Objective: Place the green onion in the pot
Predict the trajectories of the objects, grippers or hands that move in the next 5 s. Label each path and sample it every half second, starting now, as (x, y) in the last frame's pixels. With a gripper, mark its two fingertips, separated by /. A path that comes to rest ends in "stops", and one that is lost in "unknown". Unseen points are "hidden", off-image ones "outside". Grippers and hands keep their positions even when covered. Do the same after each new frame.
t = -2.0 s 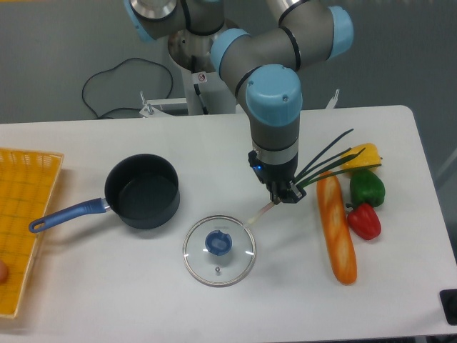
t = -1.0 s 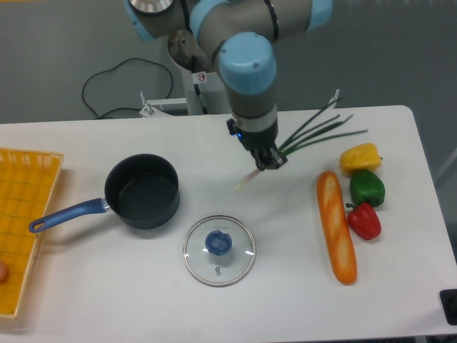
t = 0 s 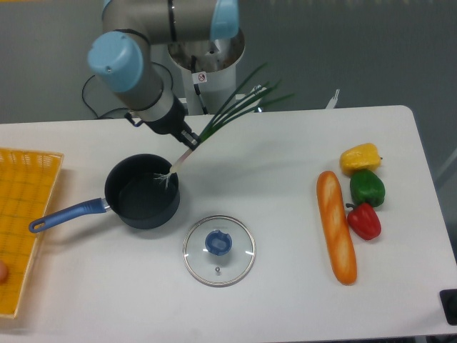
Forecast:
green onion: (220, 123) (209, 126) (197, 129) (191, 135) (187, 143) (184, 148) (182, 154) (180, 158) stops
gripper: (202, 149)/(198, 145) (183, 156)/(179, 152) (177, 161)/(173, 158) (172, 170)/(168, 166) (167, 180)/(163, 176) (166, 183)/(161, 179) (164, 184)/(159, 180) stops

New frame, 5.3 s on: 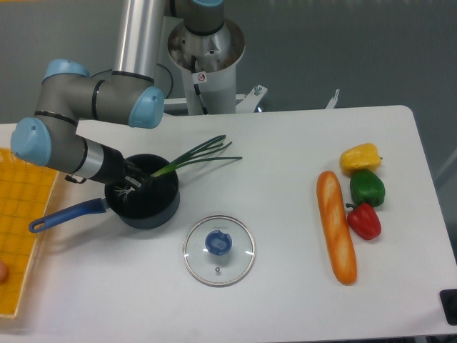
green onion: (180, 161) (177, 165) (173, 165) (162, 160) (143, 152) (124, 154) (116, 161) (117, 168) (124, 179) (131, 191) (134, 200)
gripper: (163, 184)/(159, 180) (158, 183)/(158, 183) (157, 184)/(157, 184) (148, 179)/(148, 179) (126, 162)/(126, 162) (102, 158)/(102, 158) (91, 169)/(91, 169) (94, 170)/(94, 170) (107, 190)/(107, 190) (124, 205)/(124, 205) (127, 217)/(127, 217)

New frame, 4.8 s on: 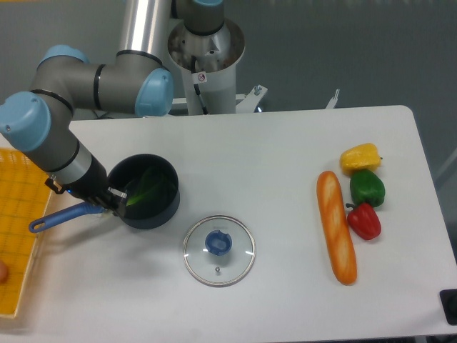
green onion: (134, 197) (134, 205) (136, 209) (139, 213) (139, 214) (137, 217) stops
gripper: (127, 214)/(127, 214) (126, 225)/(126, 225) (130, 234)/(130, 234) (133, 237)/(133, 237) (132, 235)/(132, 235) (135, 235)/(125, 233) (137, 235)/(124, 233) (147, 228)/(114, 221) (176, 218)/(140, 209) (240, 203)/(206, 185) (269, 198)/(238, 172)

